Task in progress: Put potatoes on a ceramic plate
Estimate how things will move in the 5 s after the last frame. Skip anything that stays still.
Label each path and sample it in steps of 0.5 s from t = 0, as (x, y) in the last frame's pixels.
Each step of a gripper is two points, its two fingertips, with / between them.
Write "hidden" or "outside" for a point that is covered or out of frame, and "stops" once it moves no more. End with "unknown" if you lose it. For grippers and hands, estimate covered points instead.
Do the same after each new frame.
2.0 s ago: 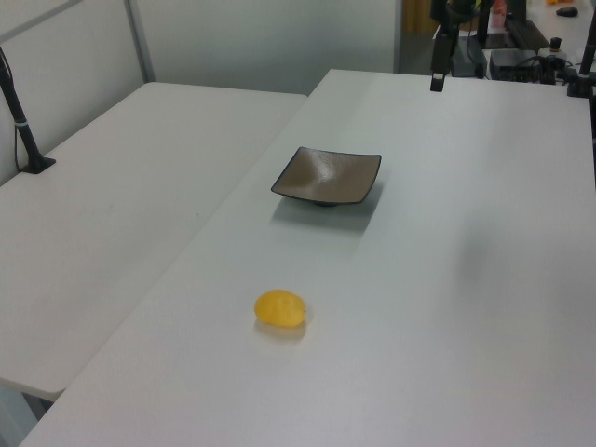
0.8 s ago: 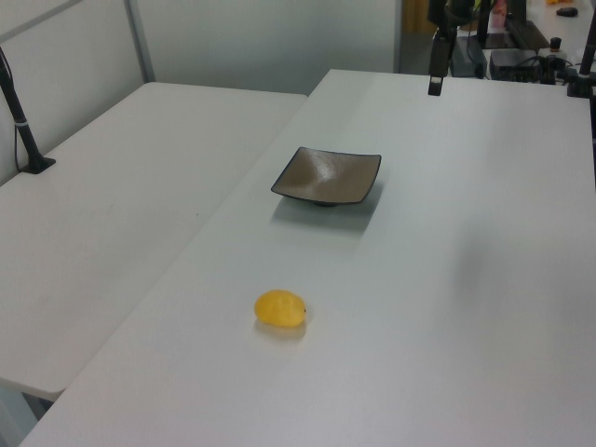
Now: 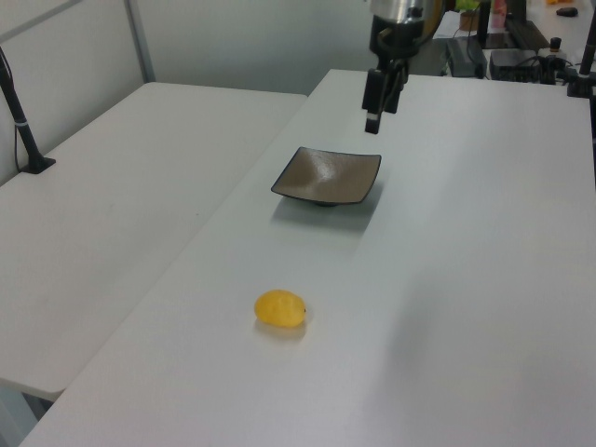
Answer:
yellow potato: (280, 308) (280, 308) (280, 308) (280, 308) (280, 308) (280, 308) (280, 309) (280, 302) (283, 272) (314, 207) (369, 125)
gripper: (390, 113)/(373, 131) (339, 156)/(316, 172) (315, 197)/(293, 217) (292, 248)/(268, 271) (287, 269)/(264, 295) (288, 288)/(267, 318) (286, 301)/(269, 328) (283, 306)/(269, 326) (286, 286)/(271, 305) (317, 206)/(300, 223) (378, 118)/(364, 131)

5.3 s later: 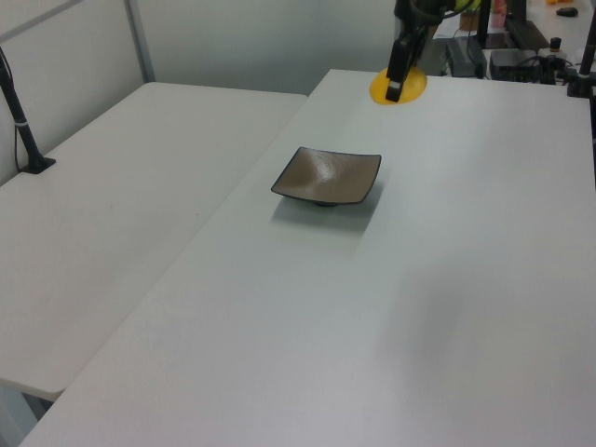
yellow potato: (399, 86) (414, 75) (390, 86) (356, 119) (331, 157) (324, 172) (325, 176) (321, 180) stops
gripper: (402, 88)/(394, 99) (415, 77)/(411, 88) (394, 78)/(390, 89) (353, 124)/(347, 137) (330, 157)/(321, 169) (325, 172)/(315, 184) (326, 164)/(313, 182) (339, 134)/(327, 151) (403, 63)/(392, 77) (481, 33)/(469, 45) (469, 51)/(458, 64)

